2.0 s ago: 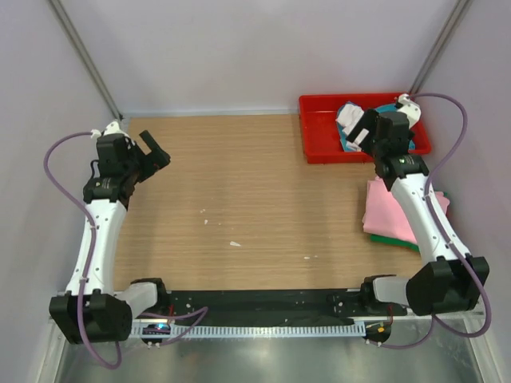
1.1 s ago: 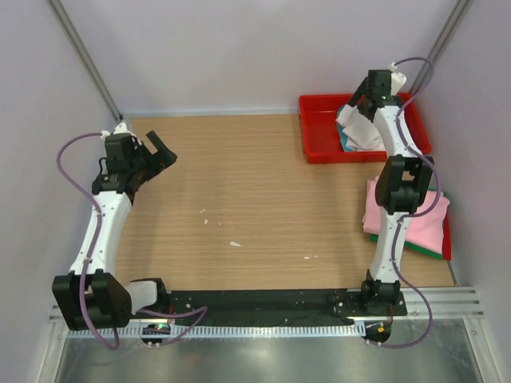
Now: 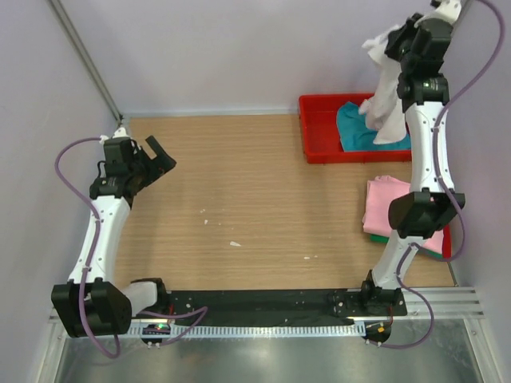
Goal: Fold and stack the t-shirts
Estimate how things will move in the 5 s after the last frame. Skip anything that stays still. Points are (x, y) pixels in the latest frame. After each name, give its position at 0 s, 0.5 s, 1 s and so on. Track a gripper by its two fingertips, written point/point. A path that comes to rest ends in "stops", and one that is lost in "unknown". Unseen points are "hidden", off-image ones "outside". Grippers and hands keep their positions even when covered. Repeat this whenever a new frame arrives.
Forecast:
white t-shirt: (388, 89) (263, 127) (230, 192) (229, 193) (229, 193) (229, 193) (229, 193) (227, 171) (230, 124) (235, 111) (228, 135)
robot's left gripper: (151, 177)/(174, 161) (149, 181)/(171, 164) (145, 184)/(167, 167) (185, 200)/(207, 186) (190, 213)/(204, 199) (192, 209)/(199, 202) (192, 208)/(192, 208) (176, 184)/(176, 184) (153, 75)/(153, 75) (134, 44)/(134, 44) (144, 56)/(144, 56)
robot's right gripper: (391, 34)/(391, 35) (256, 94)/(256, 94) (238, 204)/(258, 194) (269, 181)/(293, 176) (262, 200)/(275, 196) (240, 218)/(248, 213) (244, 214)/(252, 210) (246, 204)/(246, 204) (313, 97)/(313, 97) (354, 97)/(354, 97) (352, 91)/(352, 91)

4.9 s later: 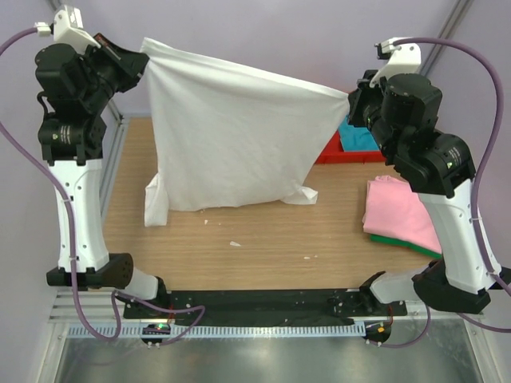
white t-shirt: (232, 134) (199, 141) (225, 144) (232, 135) (225, 122) (212, 144) (207, 190) (238, 221) (245, 223) stops
robot's left gripper: (145, 54)/(145, 54) (105, 66)/(106, 66) (143, 71)/(143, 70) (141, 69)/(141, 69) (124, 69)/(124, 69) (83, 97)/(83, 97) (164, 71)/(164, 71) (263, 140)/(264, 140) (215, 116)/(238, 104) (195, 220)/(203, 202) (196, 221)/(198, 208)
robot's right gripper: (353, 94)/(353, 94) (301, 109)/(301, 109) (326, 109)/(326, 109) (329, 79)/(329, 79) (342, 67)/(342, 67) (353, 95)/(353, 95) (322, 156)/(322, 156) (336, 208)/(336, 208) (319, 158)/(347, 160) (297, 155)/(323, 158) (296, 162)/(322, 165)

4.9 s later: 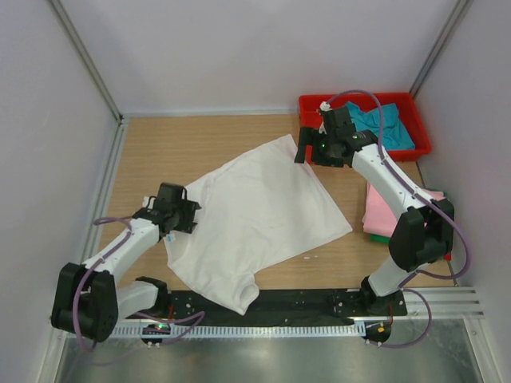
white t-shirt: (245, 223) (245, 223) (245, 223) (245, 223) (244, 223) (241, 225) (235, 223) (225, 205) (214, 187) (219, 196) (222, 216)
robot's left gripper: (195, 222)/(198, 208) (196, 221)/(198, 209) (197, 216)/(197, 215) (191, 203)/(191, 203) (171, 205)/(171, 205) (158, 194)/(158, 194) (158, 159)/(158, 159) (157, 116)/(157, 116) (177, 145)/(177, 145) (169, 186)/(169, 186) (153, 217)/(153, 217)
robot's right gripper: (296, 161)/(322, 164) (297, 163)/(322, 165) (295, 160)/(319, 163) (288, 152)/(308, 157) (267, 151)/(287, 154) (268, 167)/(287, 168) (268, 182)/(287, 184) (254, 159)/(272, 163) (264, 170)/(282, 174) (286, 196)/(295, 195) (286, 203)/(303, 202)

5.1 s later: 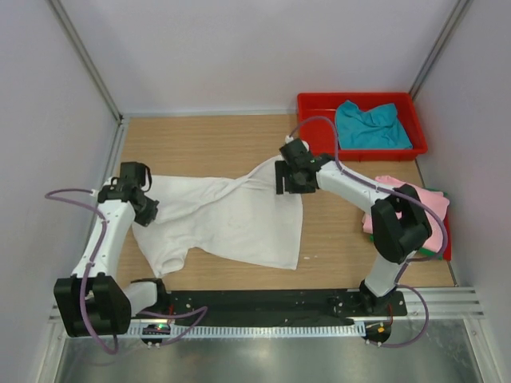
white t-shirt: (222, 219) (221, 219) (221, 219) (218, 215) (210, 205) (202, 194) (188, 192) (194, 199) (201, 208) (208, 209) (215, 200)
robot's left gripper: (151, 219)/(152, 219) (149, 224)/(149, 224) (149, 225)/(149, 225) (149, 226)/(149, 226) (144, 207)/(144, 207) (117, 139)/(117, 139) (89, 130)/(90, 130) (59, 160)/(59, 160) (15, 182)/(15, 182) (88, 134)/(88, 134) (136, 126)/(136, 126)
robot's right gripper: (281, 192)/(301, 191) (264, 147)/(281, 152) (267, 155)/(279, 158) (271, 157)/(277, 159) (276, 155)/(276, 155) (282, 122)/(282, 122) (296, 125)/(296, 125) (322, 129)/(322, 129) (353, 133)/(353, 133) (322, 139)/(322, 139) (302, 135)/(302, 135)

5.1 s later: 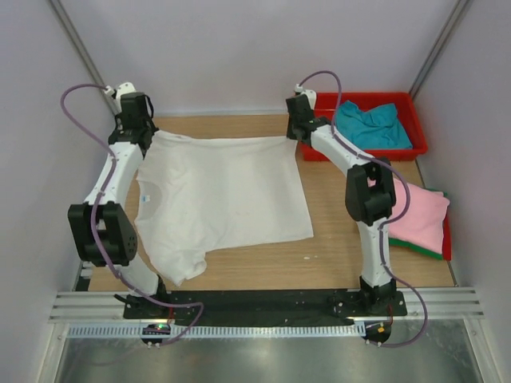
white t-shirt: (217, 198) (216, 190) (216, 195) (217, 200) (220, 206) stops
robot's left gripper: (143, 127)/(143, 127) (144, 117)/(144, 117) (139, 134)/(139, 134) (141, 156)/(141, 156) (150, 184)/(150, 184) (150, 203)/(150, 203) (148, 203)/(148, 203) (148, 201)/(148, 201) (144, 194)/(144, 194) (144, 197)/(144, 197) (146, 201)/(146, 201)
robot's right gripper: (295, 133)/(295, 133) (287, 118)/(287, 118) (288, 126)/(288, 126) (288, 134)/(288, 134) (291, 143)/(291, 143) (291, 147)/(291, 147) (292, 153)/(292, 153) (293, 158)/(293, 158) (292, 158)/(292, 158) (289, 168)/(295, 168) (280, 162)/(293, 162)

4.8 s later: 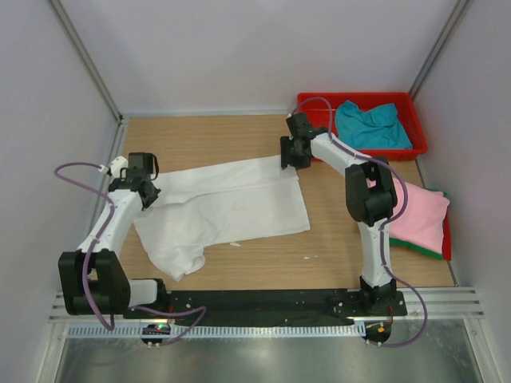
white t-shirt: (220, 209) (220, 209) (220, 209) (219, 209) (217, 208) (212, 203) (209, 194) (209, 187) stops
robot's left gripper: (147, 201)/(147, 201) (150, 206)/(150, 206) (140, 223)/(158, 203) (131, 195)/(146, 177) (149, 188)/(149, 188) (147, 179)/(147, 179) (146, 160)/(146, 159) (132, 155)/(145, 141) (127, 181)/(144, 157) (146, 258)/(157, 231) (158, 265)/(163, 249)
robot's right gripper: (283, 168)/(296, 168) (279, 159)/(293, 159) (276, 160)/(292, 160) (270, 153)/(283, 153) (276, 160)/(276, 160) (275, 155)/(275, 155) (271, 143)/(272, 143) (264, 131)/(274, 132) (273, 112)/(298, 112) (293, 194)/(317, 202) (295, 195)/(319, 205)

